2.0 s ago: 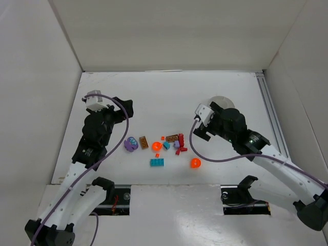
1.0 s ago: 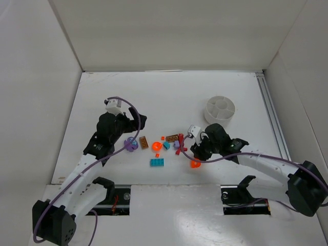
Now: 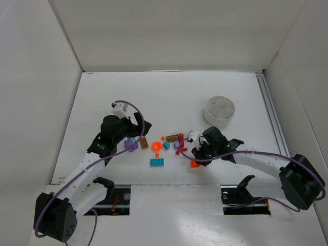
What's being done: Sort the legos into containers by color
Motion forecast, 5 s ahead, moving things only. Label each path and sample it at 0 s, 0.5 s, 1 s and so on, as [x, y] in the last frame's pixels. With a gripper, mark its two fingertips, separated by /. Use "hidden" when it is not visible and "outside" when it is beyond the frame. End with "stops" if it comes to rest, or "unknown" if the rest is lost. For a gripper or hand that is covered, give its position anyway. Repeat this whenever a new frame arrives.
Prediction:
round orange lego piece: [195, 163] [194, 149] [206, 122] hidden hidden hidden [213, 113] stops
round orange lego piece: [157, 147] [157, 147] [157, 147] [157, 147] [157, 147] [157, 147] [157, 147] [158, 146] [159, 144] [165, 126] [201, 98]
robot's left gripper: [135, 125]/[150, 124] [139, 130]/[154, 129] [141, 133]/[156, 133] [141, 141]/[156, 139] [143, 142]/[157, 141] [143, 142]/[157, 141] [147, 143]/[156, 143] [151, 146]/[156, 146] [155, 144]/[156, 144] [157, 121]/[158, 121] [201, 96]/[202, 96]
robot's right gripper: [195, 163]/[197, 159] [194, 157]/[194, 157] [210, 110]/[210, 110] [219, 97]/[219, 97] [215, 102]/[215, 102] [211, 104]/[215, 100] [223, 107]/[241, 97] [225, 115]/[242, 104] [226, 116]/[244, 106] [234, 118]/[253, 109] [245, 124]/[266, 117]

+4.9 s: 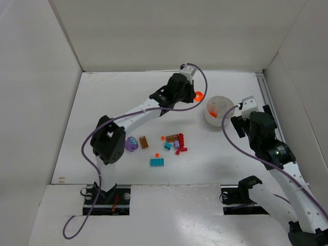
round orange lego piece: [198, 96] [213, 103] [214, 103] [213, 108] [213, 113] [213, 113] [213, 113] [213, 113] [213, 113] hidden hidden
robot's left gripper: [195, 95]/[196, 95] [210, 100]/[211, 100] [211, 101]/[212, 101] [207, 103]/[213, 106] [173, 101]/[190, 107] [124, 129]/[141, 123] [119, 131]/[135, 122] [119, 134]/[135, 124] stops
robot's right gripper: [244, 123]/[265, 116] [245, 125]/[266, 118] [245, 125]/[266, 118] [245, 125]/[265, 118] [224, 121]/[240, 107] [171, 134]/[173, 120] [161, 138]/[162, 127] [163, 141]/[164, 130] [162, 140]/[163, 131] [161, 140]/[162, 132] [162, 137]/[163, 135]

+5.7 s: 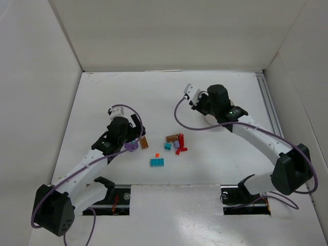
robot's left gripper: [127, 134]/[144, 128] [135, 137]/[152, 134] [143, 140]/[160, 140] [148, 151]/[164, 152] [153, 155]/[162, 155] [156, 155]/[159, 155] [154, 153]/[157, 153] [163, 137]/[165, 138] [199, 102]/[202, 103] [214, 103]/[216, 105] [211, 104]/[219, 109]
robot's right gripper: [195, 104]/[196, 102] [214, 104]/[216, 102] [213, 108]/[216, 103] [211, 111]/[218, 103] [215, 110]/[223, 101] [218, 113]/[226, 104] [219, 113]/[230, 103] [227, 112]/[243, 99] [248, 124]/[269, 117] [256, 129]/[279, 127] [255, 129]/[278, 127]

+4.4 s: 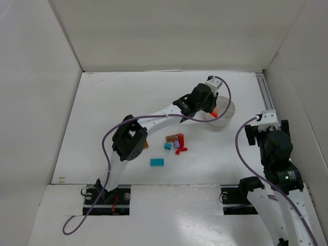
long teal lego brick: [157, 162] [157, 162] [157, 162] [157, 162] [157, 162] [157, 162] hidden hidden hidden [213, 94] [213, 96]
robot's left gripper: [213, 104]/[215, 105] [212, 104]/[218, 108] [178, 105]/[195, 112] [132, 135]/[150, 130] [125, 143]/[141, 133] [122, 145]/[138, 134] [122, 145]/[138, 134] [127, 140]/[143, 131] [139, 134]/[157, 129] [144, 130]/[162, 126] [146, 129]/[163, 126]
robot's right gripper: [256, 129]/[279, 126] [255, 130]/[278, 127] [232, 125]/[250, 113] [174, 156]/[172, 137] [156, 165]/[152, 148] [155, 168]/[152, 156] [153, 161]/[152, 154] [182, 115]/[185, 109] [206, 96]/[209, 91] stops

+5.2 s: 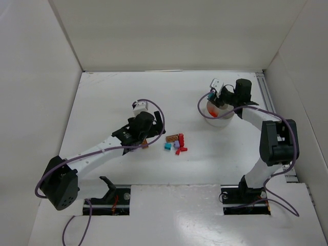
small teal lego brick: [168, 146] [168, 146] [168, 146] hidden hidden hidden hidden [215, 100] hidden hidden hidden
robot's left gripper: [146, 129]/[164, 126] [149, 132]/[167, 131] [157, 142]/[172, 145] [163, 144]/[175, 148] [165, 145]/[172, 147] [165, 143]/[171, 144] [191, 99]/[196, 101] [213, 92]/[217, 94] [215, 96]/[219, 98] [213, 95]/[221, 99] [211, 97]/[219, 102]
robot's right gripper: [207, 98]/[211, 91] [208, 96]/[214, 84] [216, 101]/[229, 86] [219, 108]/[233, 94] [220, 109]/[234, 95] [226, 112]/[242, 98] [250, 119]/[272, 113] [253, 121]/[275, 116] [253, 121]/[274, 116] [251, 121]/[272, 115] [250, 121]/[271, 115]

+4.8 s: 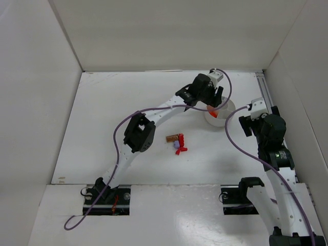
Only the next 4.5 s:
round orange lego piece: [213, 113] [213, 113] [213, 113] [213, 113] [215, 115] [217, 118] [219, 119] stops
round orange lego piece: [213, 113] [213, 113] [213, 113] [213, 113] [215, 115] [217, 118] [219, 119] stops
robot's left gripper: [212, 97]/[221, 102] [209, 92]/[217, 96] [215, 88]/[221, 91] [214, 93]/[218, 95] [213, 96]/[215, 97] [212, 98]/[214, 100] [211, 98]/[216, 100] [211, 99]/[213, 100] [212, 101]/[214, 102] [207, 104]/[212, 106]

